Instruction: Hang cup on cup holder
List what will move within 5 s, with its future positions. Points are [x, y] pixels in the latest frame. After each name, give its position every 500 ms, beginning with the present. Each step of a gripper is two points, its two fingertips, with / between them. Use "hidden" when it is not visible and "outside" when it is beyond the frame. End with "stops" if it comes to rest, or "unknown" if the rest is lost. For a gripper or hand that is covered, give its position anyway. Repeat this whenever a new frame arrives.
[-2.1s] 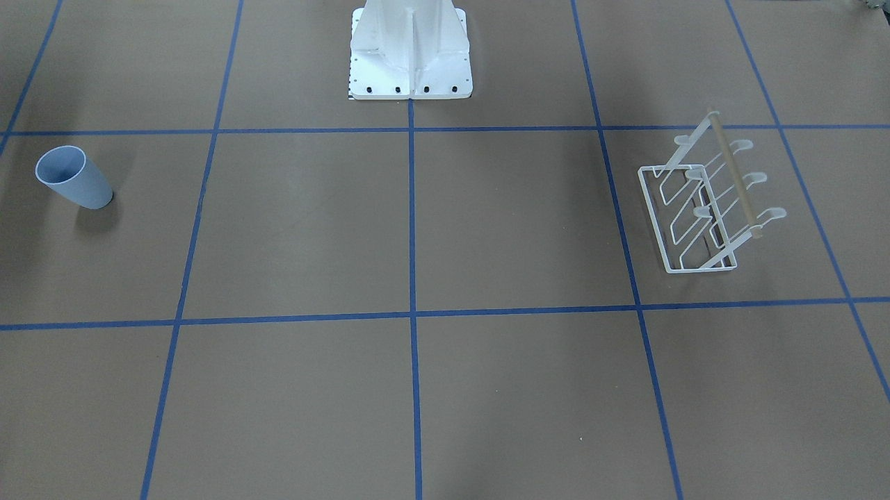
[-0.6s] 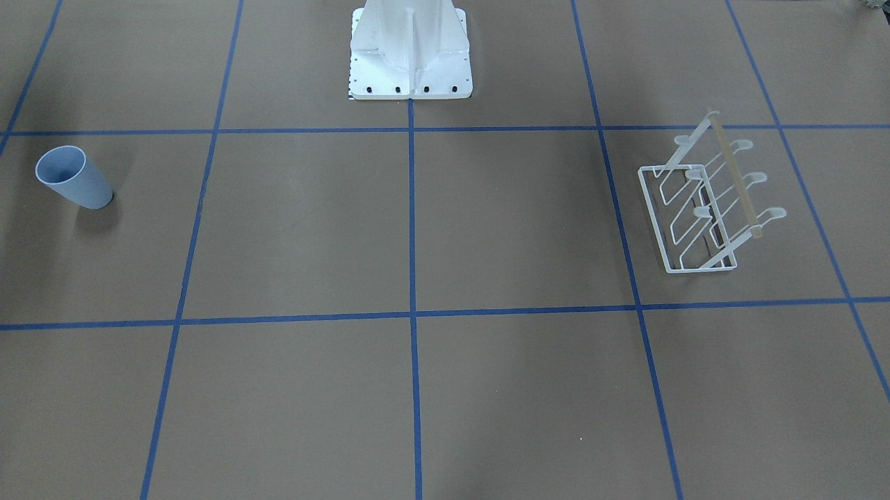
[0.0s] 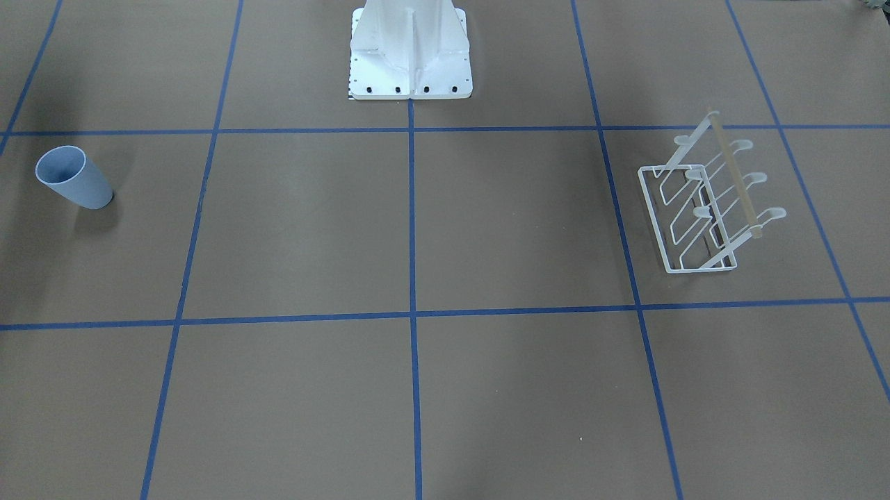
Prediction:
light blue cup: [75, 178] [75, 178] [75, 178] [76, 178] [91, 183] [124, 197] [158, 211] [215, 167] [280, 99] [342, 31] hidden
robot's left gripper: outside outside outside outside outside outside [883, 181]/[817, 152] [723, 152]/[676, 110] [596, 86]/[564, 35] [514, 54]/[488, 5] [478, 17]/outside
robot's right gripper: outside [23, 168]/outside [55, 175]/[4, 182] [51, 183]/[41, 185] [49, 184]/[46, 184] [72, 212]/[70, 213] [121, 220]/[119, 221] [180, 183]/[178, 185] [256, 116]/[255, 119] [324, 51]/[324, 54] [369, 13]/[369, 17]

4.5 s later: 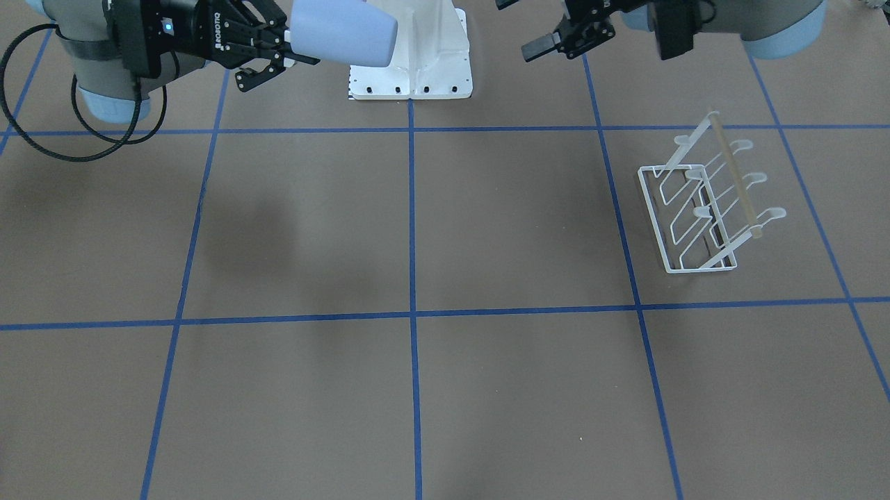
robot's left gripper: [519, 56]/[494, 7] [479, 20]/outside [469, 3]/outside outside outside outside outside outside outside outside [518, 27]/outside
robot's right gripper: [320, 54]/[320, 58] [366, 15]/[366, 19] [374, 1]/[374, 5] outside outside outside outside outside outside/[366, 16] [288, 14]/[290, 82] [219, 128]/[197, 174]

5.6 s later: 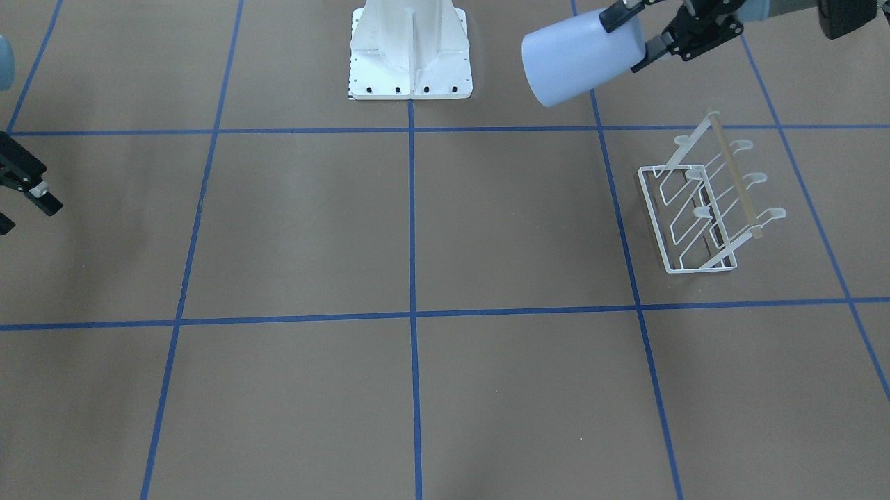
light blue cup: [581, 58] [640, 116] [699, 174] [724, 179] [738, 169] [730, 179] [723, 190] [716, 200] [707, 213] [698, 225] [697, 228]
robot's left gripper: [627, 68]/[604, 32] [702, 118]/[673, 89] [752, 173]/[714, 153] [760, 177]/[717, 167] [776, 163]/[731, 157] [754, 172]/[710, 166] [752, 178]/[709, 172] [752, 196]/[708, 191] [741, 217]/[699, 212] [731, 222]/[691, 218] [728, 227]/[689, 223]
robot's right gripper: [59, 213]/[15, 232] outside outside outside outside stops

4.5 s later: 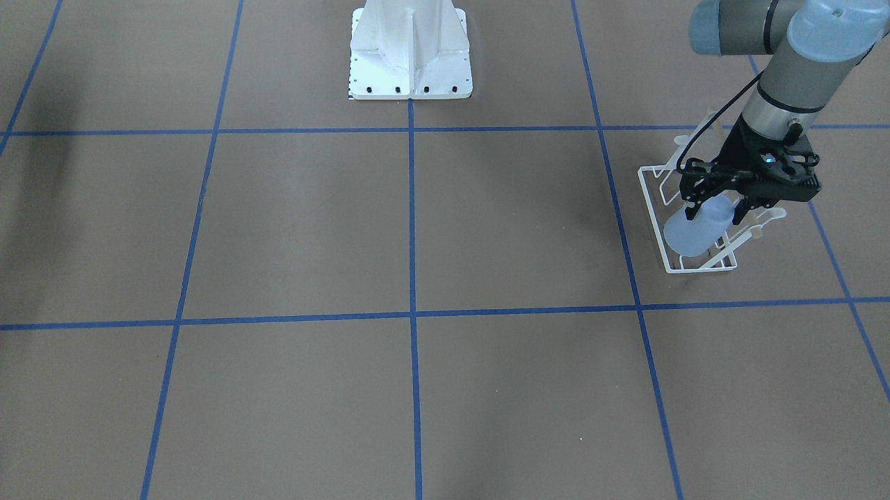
robot's left gripper: [731, 222]/[691, 218] [729, 226]/[689, 223] [731, 228]/[685, 223] [752, 229]/[694, 222] [880, 223]/[811, 214] outside/[876, 199] outside outside outside stops

